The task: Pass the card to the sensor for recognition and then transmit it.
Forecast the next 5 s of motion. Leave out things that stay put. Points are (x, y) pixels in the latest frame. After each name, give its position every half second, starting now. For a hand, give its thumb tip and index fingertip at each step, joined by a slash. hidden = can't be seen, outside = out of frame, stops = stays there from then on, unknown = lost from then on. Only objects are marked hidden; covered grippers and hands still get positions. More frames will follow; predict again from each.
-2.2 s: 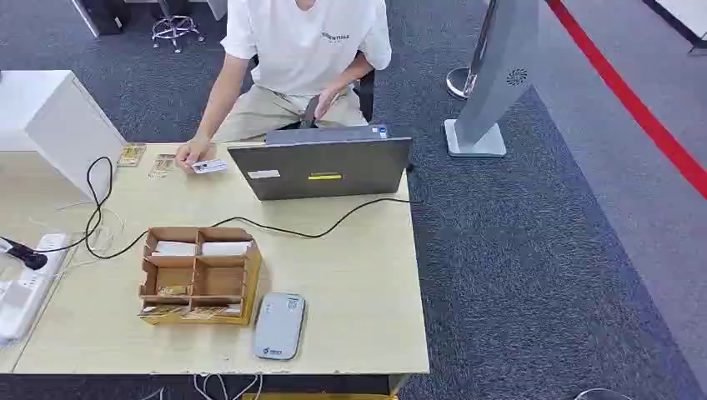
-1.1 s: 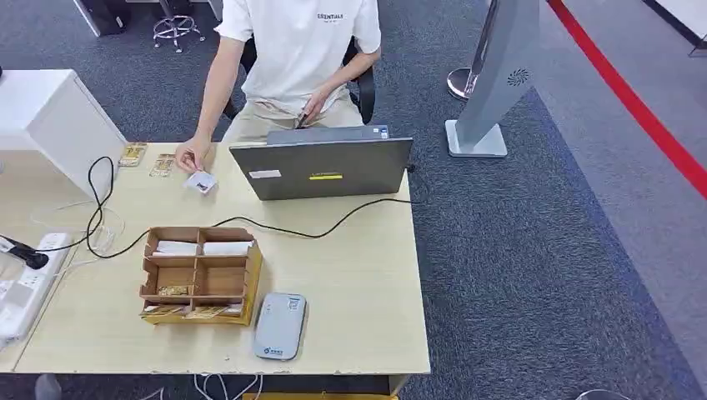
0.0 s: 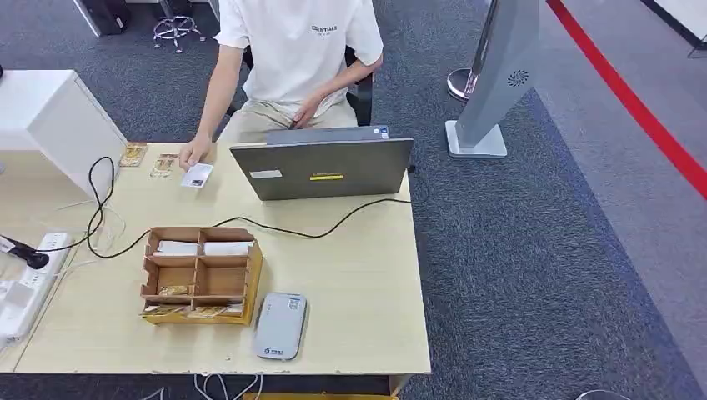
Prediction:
white ID card: (197, 176) (188, 177) (181, 177) (148, 160) (106, 145) (113, 165) (119, 162) (114, 149) (169, 179) (224, 214) (257, 245)
black smartphone: (296, 124) (293, 124) (292, 124) (292, 124) (293, 122) (297, 117) (299, 116) (298, 115) (297, 111) (296, 106) (295, 102)
robot hand: outside outside outside outside outside (104, 181)/(97, 109) (109, 168)/(104, 131) (112, 153)/(106, 141) (169, 182)/(162, 173) (224, 218)/(217, 209) (256, 250)/(250, 241)
human hand on the left: (193, 162)/(186, 169) (191, 164)/(181, 168) (186, 164)/(175, 167) (148, 152)/(140, 157) (102, 140)/(99, 147) (106, 154)/(105, 161) (111, 154)/(112, 162) (126, 139)/(129, 148) outside outside outside
human hand on the right: (296, 118)/(297, 128) (293, 118)/(295, 128) (291, 118)/(294, 128) (292, 118)/(294, 128) (295, 117)/(297, 128) (301, 115)/(301, 126) (302, 115)/(303, 126) (304, 113)/(303, 123) (307, 108)/(303, 118) (309, 103)/(303, 114) (308, 99)/(304, 110)

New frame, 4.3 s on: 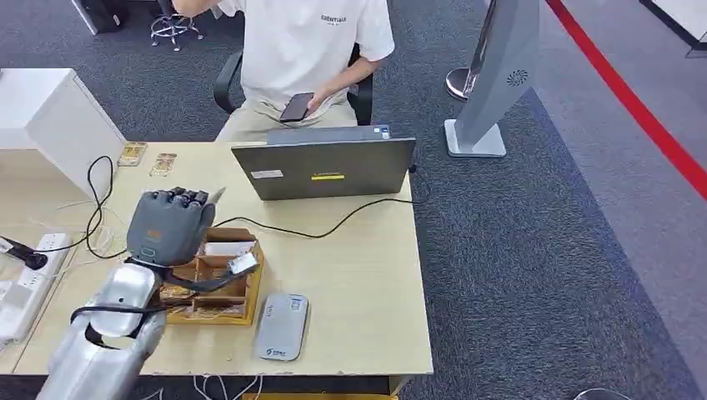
white ID card: (211, 202) (244, 233) (276, 263) (292, 282) (285, 285) (281, 290) (277, 294) (274, 294) (275, 274) (246, 246) (202, 209)
robot hand: (211, 206)/(204, 197) (243, 237)/(237, 228) (275, 269)/(270, 260) (291, 288)/(287, 278) (285, 289)/(282, 278) (281, 293)/(279, 281) (278, 298)/(277, 285) (276, 297)/(275, 283) (280, 276)/(275, 267) (263, 244)/(252, 239) (212, 212)/(203, 205)

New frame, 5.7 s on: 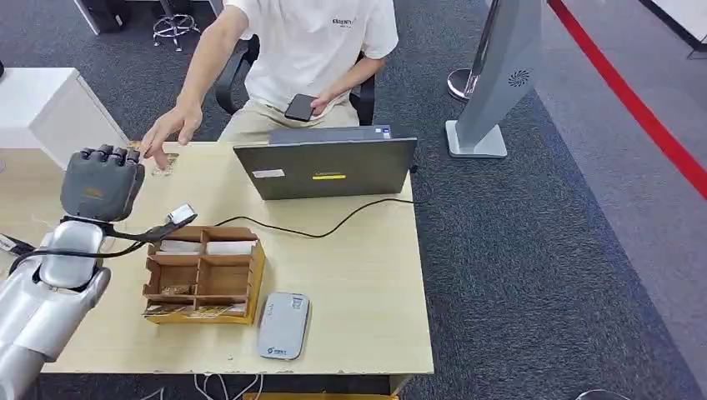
white ID card: (139, 157) (176, 161) (212, 165) (219, 164) stops
robot hand: (141, 167)/(135, 156) (189, 215)/(183, 180) (237, 262)/(232, 205) (241, 319)/(247, 253) (230, 354)/(239, 287) (222, 356)/(227, 287) (218, 347)/(218, 279) (215, 344)/(210, 277) (211, 344)/(205, 279) (213, 340)/(206, 275) (216, 332)/(208, 275)
human hand on the left: (150, 150)/(141, 154) (183, 156)/(173, 164) (216, 161)/(204, 174) (224, 169)/(216, 180) stops

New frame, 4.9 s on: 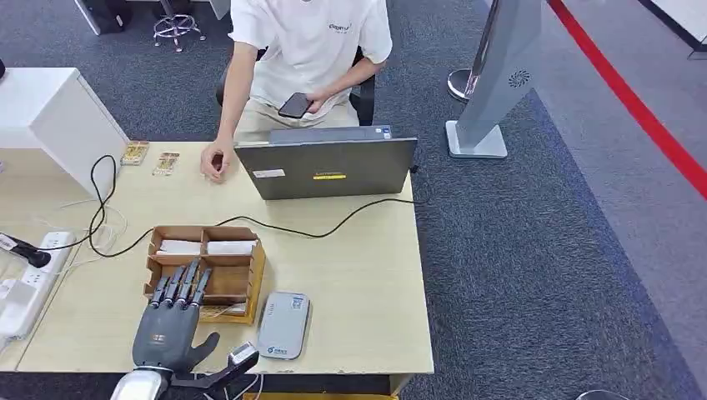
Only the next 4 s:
cardboard organizer box: (202, 275) (202, 275) (190, 284) stops
yellow printed card: hidden hidden (208, 309) (205, 302) (188, 266) (161, 201) (138, 149) (146, 162) (176, 193)
robot hand: (217, 335)/(209, 270) (214, 323)/(207, 296) (212, 313)/(205, 303) (210, 307)/(203, 297) (190, 271)/(183, 260) (161, 204)/(151, 194) (139, 154)/(129, 143) (146, 172)/(135, 148) (160, 201)/(145, 136)
human hand on the left: (223, 169)/(219, 180) (223, 169)/(219, 180) (223, 168)/(219, 179) (225, 168)/(223, 179) (221, 164)/(227, 177) (209, 156)/(214, 167) (167, 144)/(153, 144) (156, 161)/(147, 162) (176, 182)/(169, 189)

